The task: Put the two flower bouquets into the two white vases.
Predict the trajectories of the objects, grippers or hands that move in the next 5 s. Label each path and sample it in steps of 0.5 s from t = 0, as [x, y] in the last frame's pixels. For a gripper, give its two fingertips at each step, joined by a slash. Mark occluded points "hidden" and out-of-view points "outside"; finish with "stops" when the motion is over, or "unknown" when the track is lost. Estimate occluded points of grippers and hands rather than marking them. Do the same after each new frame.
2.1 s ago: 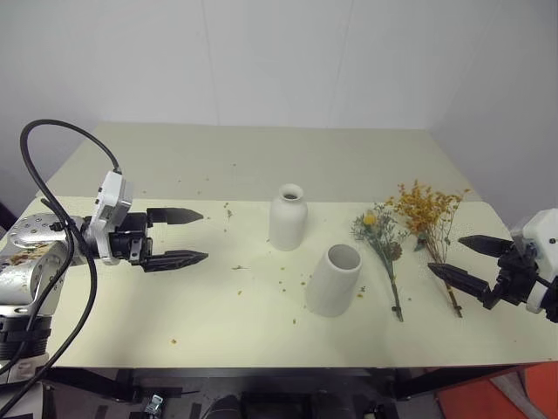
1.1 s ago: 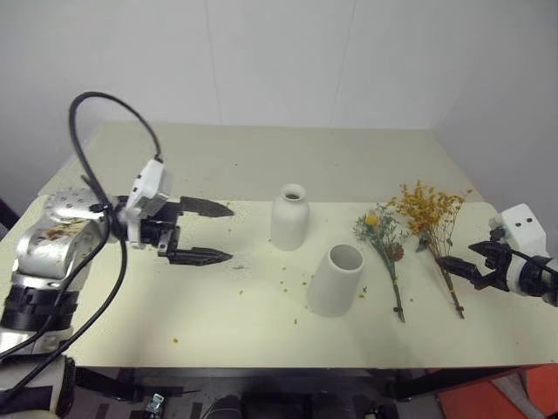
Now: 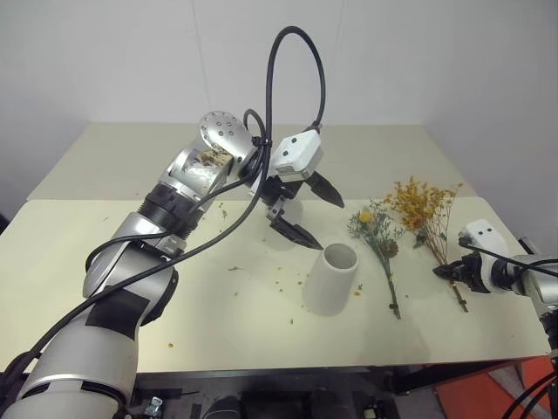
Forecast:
yellow dried flower bouquet: [431, 229] [430, 211] [410, 120] [350, 53] [298, 50] [289, 60] [282, 85] [274, 129] [273, 143] [277, 143] [281, 142]
left gripper: [344, 207]/[323, 249] [342, 205]/[323, 247] [284, 198]/[277, 237] [232, 201]/[236, 235] [225, 204]/[231, 237] [225, 203]/[232, 236] [225, 202]/[232, 236] [224, 202]/[231, 236] [223, 203]/[230, 236] [227, 213]/[231, 248] [241, 224]/[242, 262]
right gripper: [439, 269]/[433, 271] [439, 253]/[435, 255] [398, 181]/[394, 182] [329, 122]/[323, 123] [283, 114]/[277, 114] [277, 126]/[271, 126] [282, 129]/[266, 132] [294, 138]/[262, 146] [310, 150]/[273, 166] [358, 185]/[326, 199] [403, 227]/[374, 239]

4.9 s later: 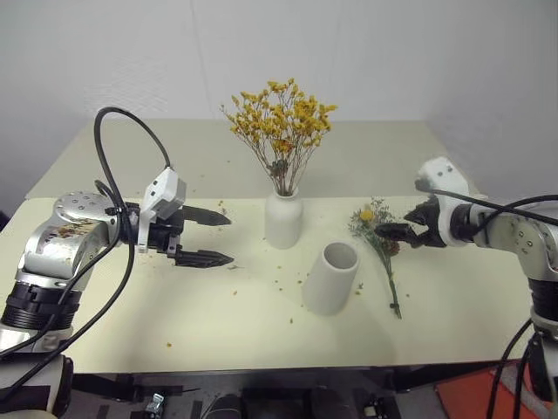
green mixed flower bouquet: [379, 244] [379, 244] [379, 244] [427, 189] [483, 119] [475, 104] [415, 116] [371, 135] [354, 166] [337, 196] [342, 212]
left gripper: [232, 223]/[234, 260] [277, 230]/[276, 269] [272, 237]/[271, 275] [266, 235]/[266, 273] [262, 233]/[262, 271] [260, 231]/[259, 269] [259, 227]/[258, 265] [256, 225]/[255, 264] [255, 225]/[255, 263] [254, 225]/[254, 263] [227, 226]/[229, 263]
right gripper: [404, 217]/[375, 230] [400, 265]/[372, 277] [387, 277]/[382, 280] [417, 235]/[412, 237] [452, 183]/[446, 186] [434, 175]/[428, 176] [381, 194]/[375, 195] [351, 213]/[342, 217] [368, 229]/[349, 240] [385, 244]/[356, 264] [434, 232]/[406, 261]

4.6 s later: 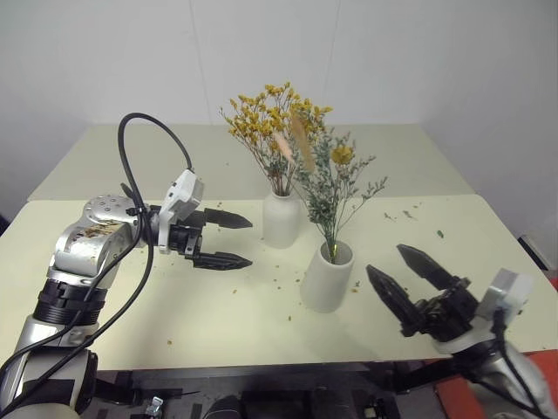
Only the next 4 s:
green mixed flower bouquet: [335, 197] [344, 215] [350, 230] stops
left gripper: [253, 225]/[253, 263] [220, 227]/[223, 263] [195, 227]/[200, 263] [196, 225]/[201, 261] [198, 223]/[204, 258] [196, 228]/[202, 264] [193, 237]/[198, 274] [196, 237]/[204, 273] [195, 241]/[203, 277]
right gripper: [398, 245]/[366, 265] [443, 229]/[416, 260] [479, 216]/[455, 256] [479, 221]/[454, 260] [484, 221]/[460, 261] [482, 229]/[457, 267] [476, 243]/[452, 277] [476, 234]/[454, 270] [466, 233]/[449, 269]

